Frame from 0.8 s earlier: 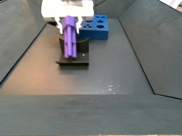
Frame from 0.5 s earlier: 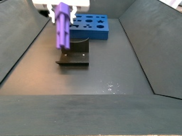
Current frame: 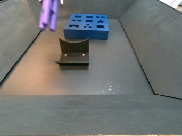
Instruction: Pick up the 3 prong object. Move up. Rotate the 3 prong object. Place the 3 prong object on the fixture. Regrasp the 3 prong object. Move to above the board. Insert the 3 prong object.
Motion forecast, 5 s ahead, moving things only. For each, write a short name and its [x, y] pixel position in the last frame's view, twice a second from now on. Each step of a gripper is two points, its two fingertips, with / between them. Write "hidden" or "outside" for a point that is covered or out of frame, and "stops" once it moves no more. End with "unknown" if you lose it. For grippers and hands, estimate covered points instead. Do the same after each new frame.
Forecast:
purple three-prong object: [50, 7] hidden hidden hidden hidden [92, 1] [91, 2] [90, 3] [89, 6] [89, 9] [88, 12]
gripper: [46, 2]/[58, 4] outside outside outside outside outside outside outside outside outside/[93, 2] [88, 3]/[92, 5]

